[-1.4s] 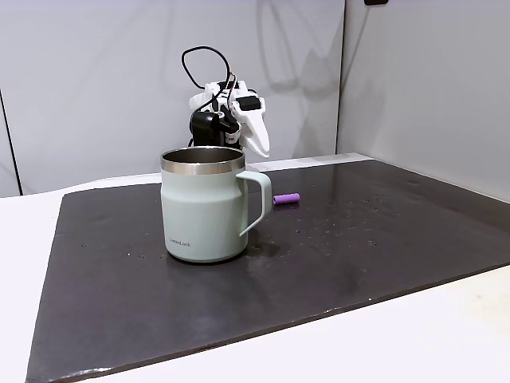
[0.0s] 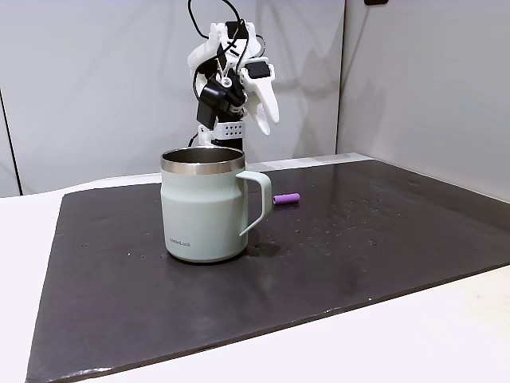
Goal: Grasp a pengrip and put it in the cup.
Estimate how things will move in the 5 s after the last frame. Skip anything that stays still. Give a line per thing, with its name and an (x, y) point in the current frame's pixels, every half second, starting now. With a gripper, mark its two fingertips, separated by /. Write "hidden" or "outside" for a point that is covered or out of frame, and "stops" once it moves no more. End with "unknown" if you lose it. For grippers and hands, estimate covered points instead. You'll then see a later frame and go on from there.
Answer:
purple pen grip: (286, 199) (286, 199) (286, 199) (286, 199) (286, 199) (285, 198) (283, 185) (282, 128) (263, 87) (220, 69) (202, 86)
white robot gripper: (277, 122)/(268, 135) (279, 145)/(269, 147) (283, 170)/(273, 165) (288, 187)/(278, 181) (294, 202)/(282, 192) (291, 203)/(284, 196) (286, 188)/(282, 183) (285, 130)/(281, 126) (266, 89)/(263, 86) (222, 70)/(220, 68) (204, 88)/(203, 85)

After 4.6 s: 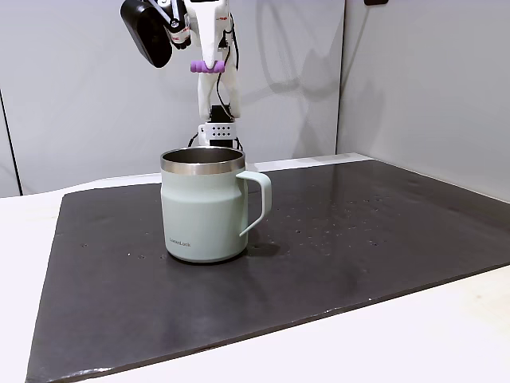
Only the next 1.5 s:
purple pen grip: (207, 66) (201, 91) hidden hidden
white robot gripper: (210, 68)/(208, 66) (203, 93)/(202, 90) (194, 51)/(202, 90) (193, 24)/(204, 78)

